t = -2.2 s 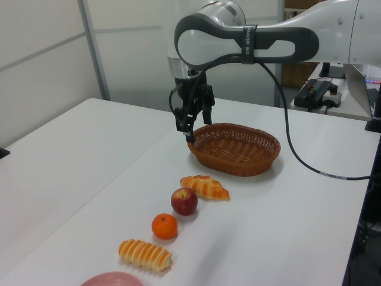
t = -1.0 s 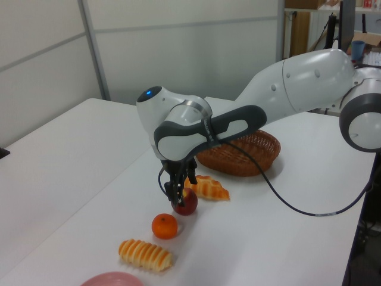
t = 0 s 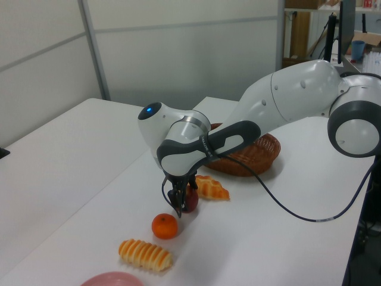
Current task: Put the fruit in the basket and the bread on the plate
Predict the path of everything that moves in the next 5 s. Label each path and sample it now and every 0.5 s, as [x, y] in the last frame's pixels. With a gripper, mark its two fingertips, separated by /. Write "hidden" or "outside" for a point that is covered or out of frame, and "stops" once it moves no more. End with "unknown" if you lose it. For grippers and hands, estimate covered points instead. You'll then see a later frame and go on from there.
red apple: [185, 200] [183, 192] [208, 127] [221, 140] [223, 144] stops
croissant: [205, 188] [205, 188] [205, 188] [205, 188] [205, 188] [205, 188] [205, 188] [205, 188] [205, 188] [205, 187] [196, 187]
gripper: [195, 189]/[187, 209] [194, 184]/[185, 203] [218, 122]/[204, 135] [235, 138]/[222, 151] [234, 135]/[221, 150] [221, 124]/[206, 137] [191, 168]/[178, 186] [199, 180]/[188, 200] [202, 182]/[194, 199] [202, 184]/[199, 190] [197, 179]/[196, 181]

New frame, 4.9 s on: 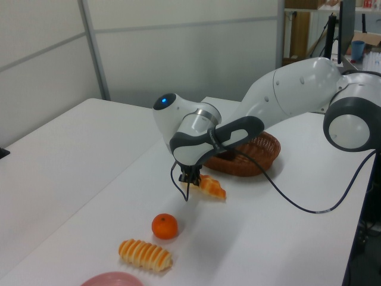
croissant: [203, 186] [170, 191] [120, 233] hidden hidden hidden hidden hidden hidden hidden hidden
orange: [164, 226] [164, 226] [164, 226] [164, 226] [164, 226] hidden [164, 226] [164, 226] [165, 226] [166, 214] [181, 177]
gripper: [200, 183]/[199, 185] [168, 185]/[167, 187] [109, 215]/[108, 218] [90, 275]/[89, 279] outside [94, 266]/outside [145, 202]/[134, 229] [164, 204]/[156, 230] [170, 211]/[163, 237] [173, 211]/[167, 231] [183, 165]/[173, 181]

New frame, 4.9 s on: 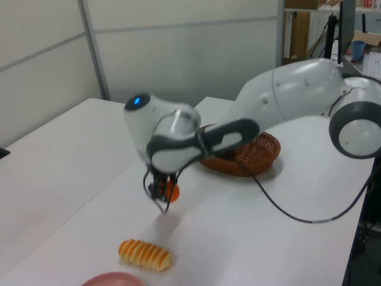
orange: [167, 191] [215, 143] [232, 151] [232, 157] [232, 157] [232, 157] hidden hidden hidden hidden [232, 157]
ridged bread roll: [145, 255] [145, 255] [145, 255] [145, 255] [145, 255] [145, 255] [145, 255] [145, 255] [145, 254] [137, 240] [120, 257]
gripper: [175, 183]/[166, 201] [222, 138]/[209, 150] [242, 145]/[230, 157] [236, 138]/[220, 151] [207, 147]/[192, 162] [170, 182]/[157, 202] [155, 224]/[146, 250] [161, 244]/[156, 271] [160, 252]/[157, 263] [154, 245]/[152, 251] [136, 252]/[134, 258]

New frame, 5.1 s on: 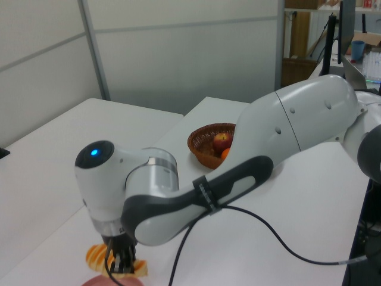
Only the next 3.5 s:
ridged bread roll: [115, 263] [120, 280] [127, 285] stops
gripper: [133, 260]/[131, 266] [133, 278]/outside [129, 240]/[122, 268] [167, 177]/[155, 205] [206, 134]/[191, 151] [223, 126]/[207, 140] [227, 126]/[212, 139] [228, 126]/[213, 140]

